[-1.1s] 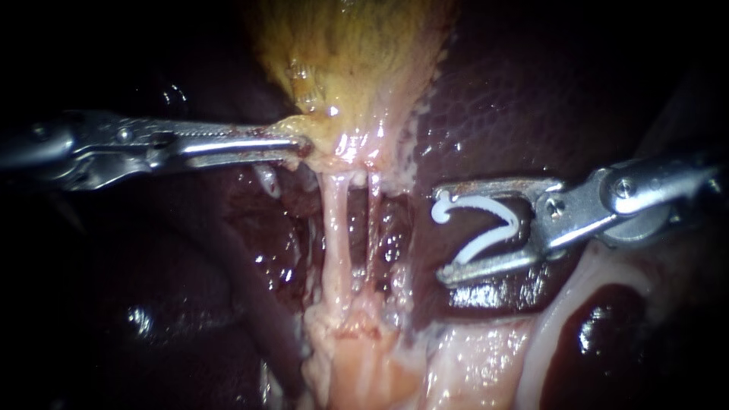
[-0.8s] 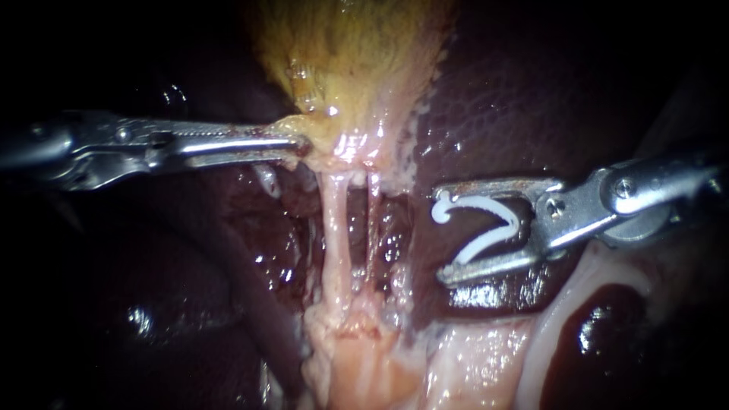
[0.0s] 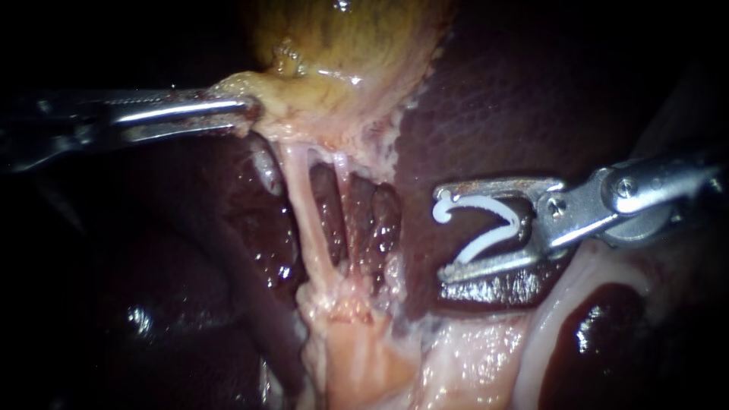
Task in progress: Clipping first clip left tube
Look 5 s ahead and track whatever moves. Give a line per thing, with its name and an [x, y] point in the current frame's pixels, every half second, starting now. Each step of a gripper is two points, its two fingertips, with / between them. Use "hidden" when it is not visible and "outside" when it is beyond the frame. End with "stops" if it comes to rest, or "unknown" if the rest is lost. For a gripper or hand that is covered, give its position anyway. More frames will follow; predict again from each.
white surgical clip: [476, 227] [451, 243] [383, 282] [364, 269] [342, 259] [307, 275] [296, 308] [293, 312] stops
thick pale pink duct: [310, 219] [310, 219] [310, 221] [310, 221] [309, 221] [306, 226] [298, 240] [296, 242] stops
right gripper: [435, 190]/[440, 276] [409, 207]/[412, 295] [345, 247]/[343, 331] [329, 237]/[326, 315] [308, 231]/[304, 303] [277, 246]/[269, 319] [262, 281]/[258, 357] [259, 285]/[253, 357] [257, 290]/[249, 353] [254, 300]/[248, 338] [251, 303]/[247, 332]

